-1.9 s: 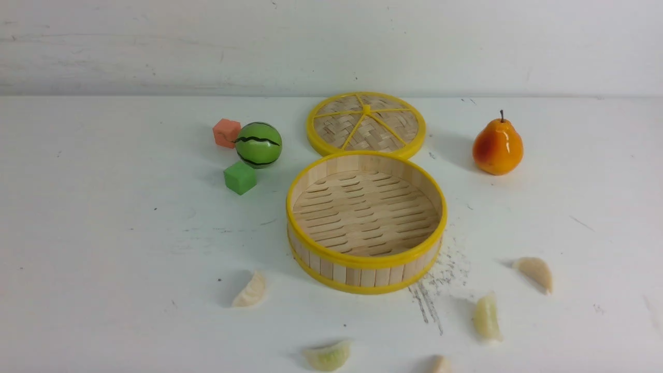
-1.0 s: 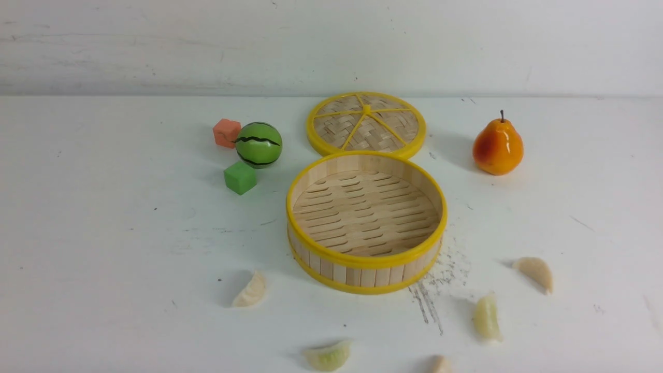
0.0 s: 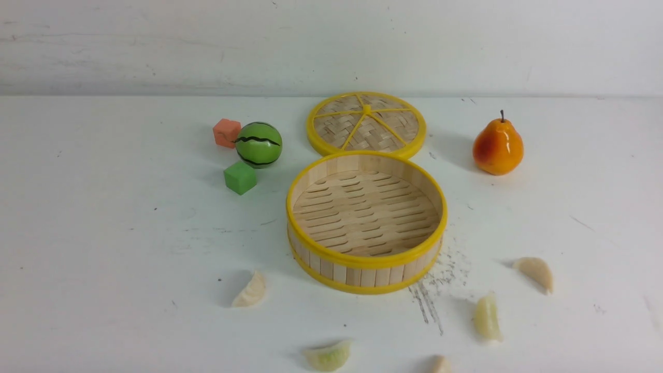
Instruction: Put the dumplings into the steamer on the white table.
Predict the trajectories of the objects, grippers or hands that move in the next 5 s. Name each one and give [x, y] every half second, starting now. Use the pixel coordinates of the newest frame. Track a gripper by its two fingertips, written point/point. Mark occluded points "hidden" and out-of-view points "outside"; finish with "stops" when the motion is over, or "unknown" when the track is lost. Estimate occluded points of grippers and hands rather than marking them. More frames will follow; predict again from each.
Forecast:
white dumpling: [250, 290] [250, 290] [250, 290] [250, 290] [250, 290] [250, 290] [250, 290] [250, 290] [265, 275] [342, 198] [378, 172]
robot's left gripper: outside outside outside [8, 353]/outside [59, 357]/[59, 345] [2, 296]/[2, 296] [141, 281]/[145, 282] [221, 273]/[260, 288] [242, 286]/[273, 300] [301, 195]/[316, 199] [392, 201]/[406, 201]
robot's right gripper: outside outside outside [662, 368]/outside outside outside [564, 333]/[565, 332] [613, 339]/[614, 338] [621, 341]/[623, 339] [614, 317]/[617, 314] [604, 325]/[608, 321]

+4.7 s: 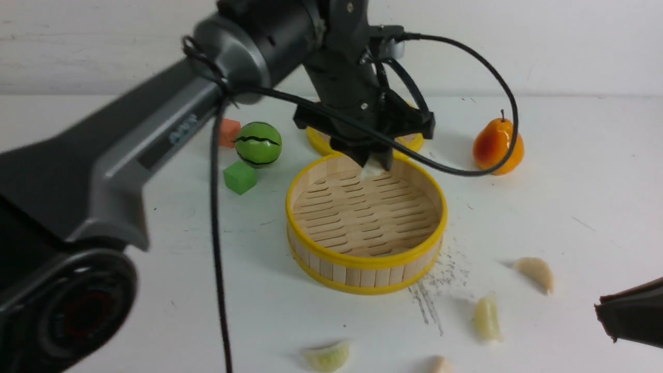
white dumpling: [373, 167] [381, 176] [389, 185] [397, 194] stops
pale green dumpling: [327, 356] [327, 356] [327, 356] [327, 356] [327, 356] [327, 356] [330, 338] [344, 245] [366, 196] stops
robot's left gripper: [366, 164]/[382, 165] [399, 200]/[412, 198] [371, 164]/[419, 164] [355, 57]/[411, 58] [261, 282]/[296, 316] [317, 320]/[336, 358] [325, 352]/outside [350, 240]/[363, 249] [367, 187]/[382, 190] [358, 191]/[379, 193] [342, 162]/[390, 168]
robot's right gripper: [606, 317]/[609, 313] [604, 325]/[608, 321] [604, 325]/[608, 320] [608, 340]/[613, 334] [645, 345]/[651, 337] [645, 339]/[653, 330] [648, 337]/[656, 329] [647, 327]/[656, 317] [646, 325]/[656, 314] [647, 333]/[658, 321] [647, 333]/[659, 321]

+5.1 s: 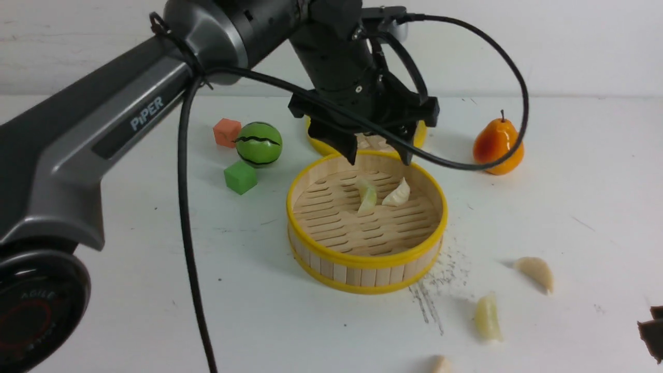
cream dumpling: [440, 368] hidden hidden hidden [341, 189] [335, 203] [331, 212] stops
pale green dumpling: [487, 318] [487, 318] [487, 318] [487, 318] [487, 318] [487, 318] [487, 318] [487, 318] [488, 318] [493, 308] [443, 254]
robot's left gripper: [359, 155]/[409, 160] [405, 320]/[454, 351] [414, 363]/outside [429, 298]/[449, 312] [340, 182]/[359, 185] [328, 210]/[346, 212] [284, 135]/[314, 144] [178, 155]/[178, 155] [83, 332]/[83, 332] [68, 361]/[68, 361] [57, 349]/[57, 349]
robot's right gripper: [648, 336]/[659, 323] outside outside outside outside outside outside [559, 290]/[560, 290] [469, 313]/[491, 303] [465, 322]/[494, 312] [413, 213]/[434, 204]

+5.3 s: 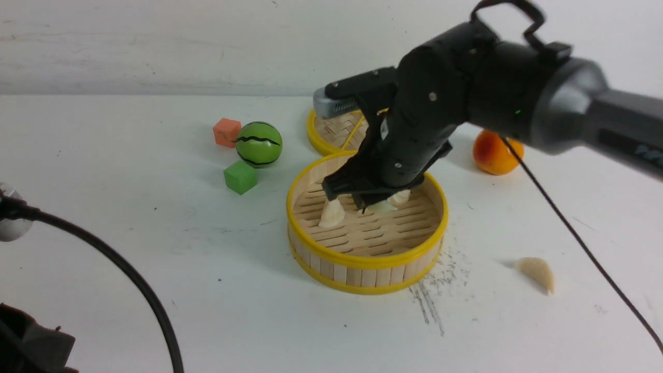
pale green dumpling: [379, 203] [363, 241] stops
cream dumpling: [536, 273] [536, 273] [536, 273] [538, 273] [509, 258] [433, 218] [406, 229] [396, 225] stops
robot's left gripper: [56, 346]/[57, 346] [49, 355]/[50, 356] [49, 355]/[51, 356] [48, 355]/[52, 357] [47, 357]/[52, 358] [50, 351]/[57, 353] outside outside stops
robot's right gripper: [361, 198]/[380, 190] [346, 244]/[373, 234] [467, 170]/[505, 152] [517, 255]/[549, 244] [520, 279]/[542, 270] [433, 205]/[447, 196] [397, 225]/[411, 219] [388, 201]/[418, 192] [478, 98]/[481, 96] [610, 158]/[610, 158] [657, 198]/[657, 198]

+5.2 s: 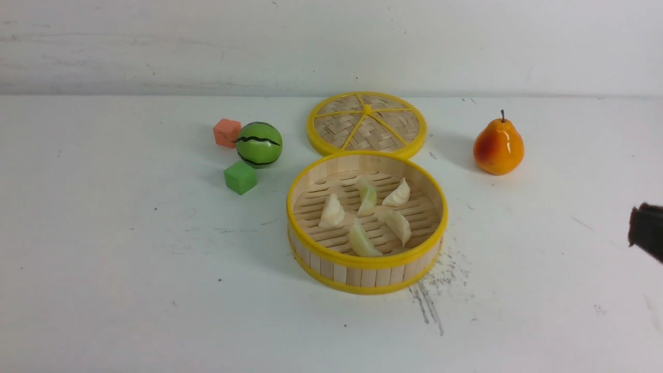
robot's right gripper: [637, 217]/[637, 217] outside outside outside outside outside stops

